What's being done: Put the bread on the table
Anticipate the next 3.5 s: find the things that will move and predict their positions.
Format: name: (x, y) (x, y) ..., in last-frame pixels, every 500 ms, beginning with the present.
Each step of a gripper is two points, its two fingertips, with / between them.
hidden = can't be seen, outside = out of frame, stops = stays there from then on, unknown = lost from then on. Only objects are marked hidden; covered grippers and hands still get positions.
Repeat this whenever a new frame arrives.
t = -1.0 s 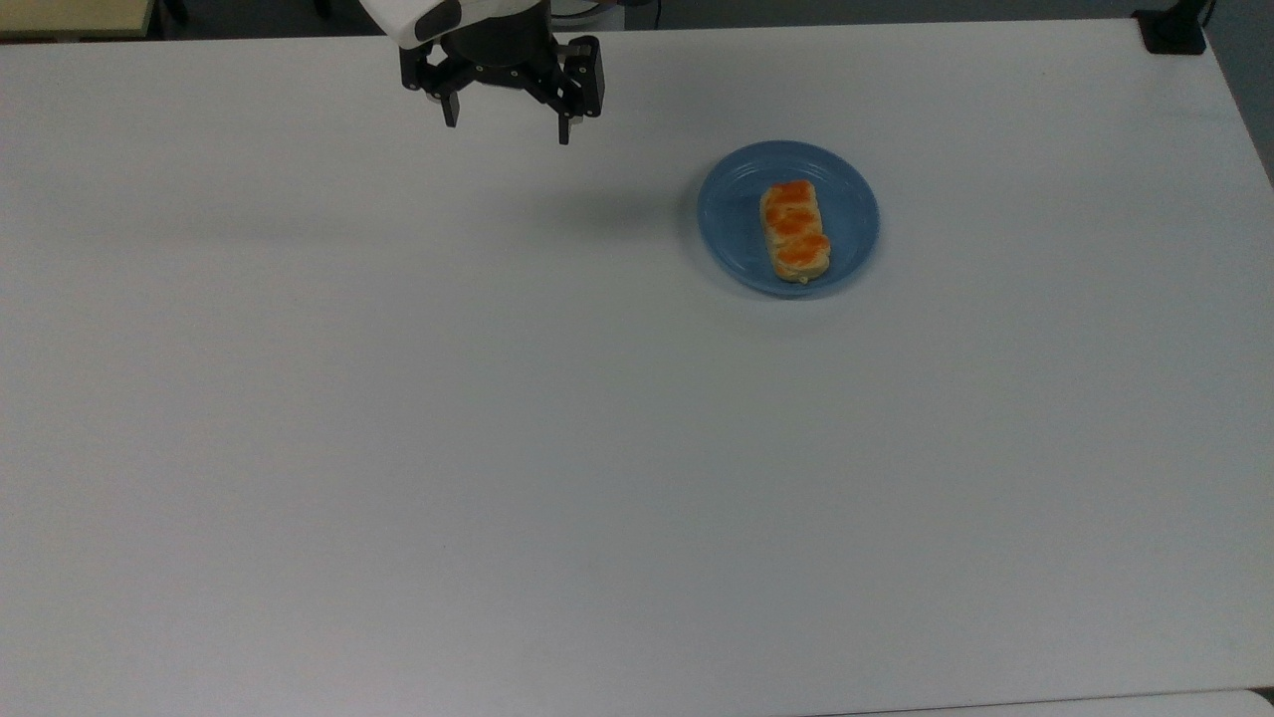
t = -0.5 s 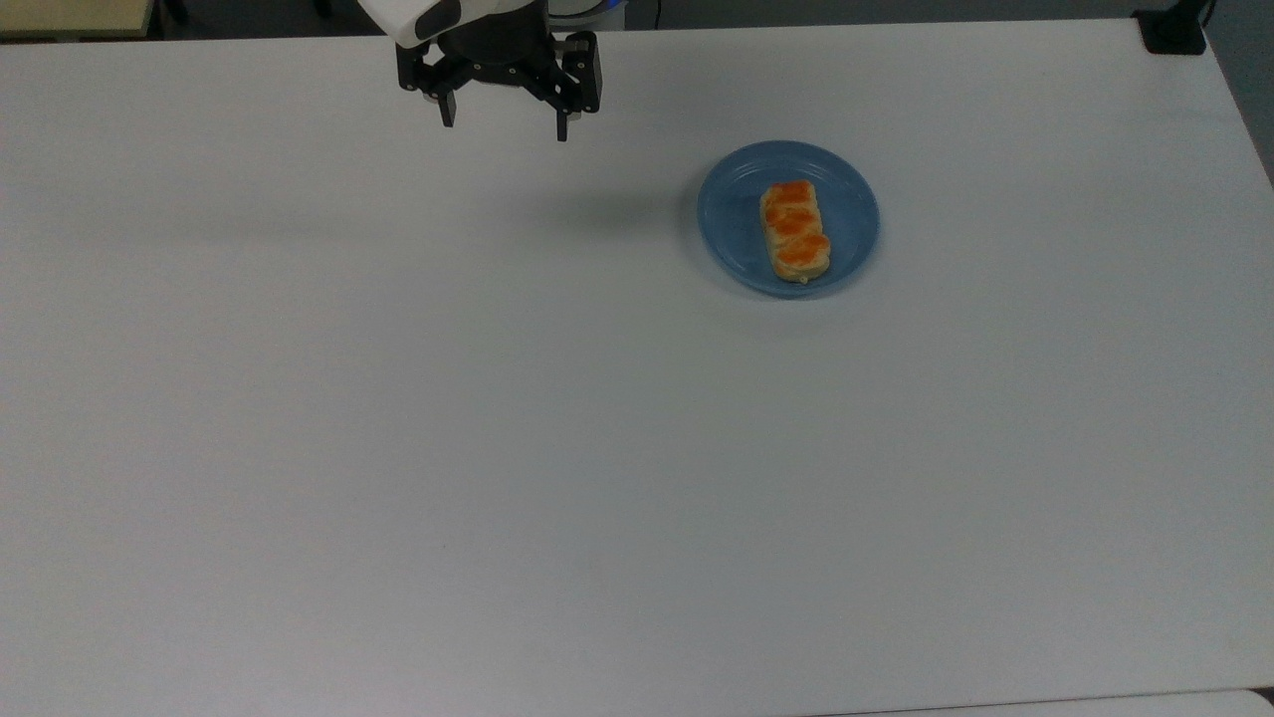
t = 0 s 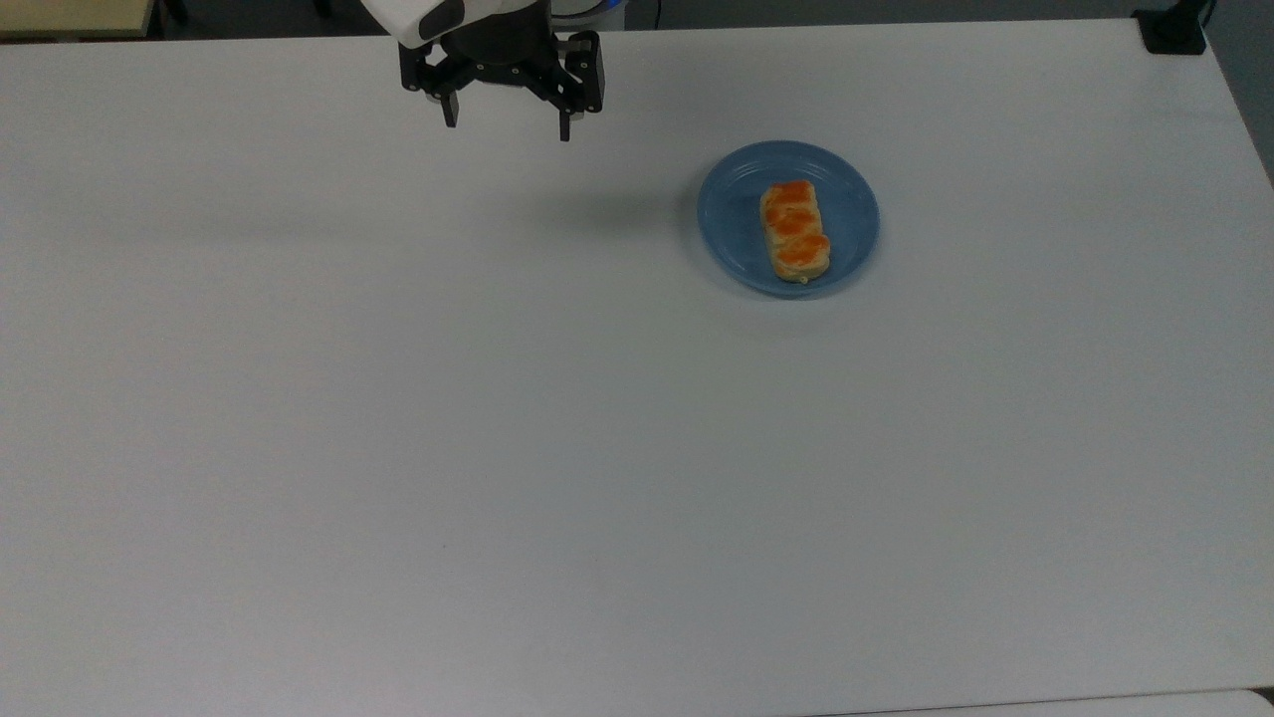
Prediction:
golden bread roll: (794, 231) (794, 231) (794, 231) (794, 231) (750, 251) (652, 298) (619, 355) (615, 378)
gripper: (464, 130)/(566, 140) (609, 130)/(708, 134) (741, 192)/(827, 202) (771, 236)/(838, 240) (775, 229)/(807, 230) (632, 289)/(669, 291) (607, 384)/(646, 386) (588, 385)/(676, 389)

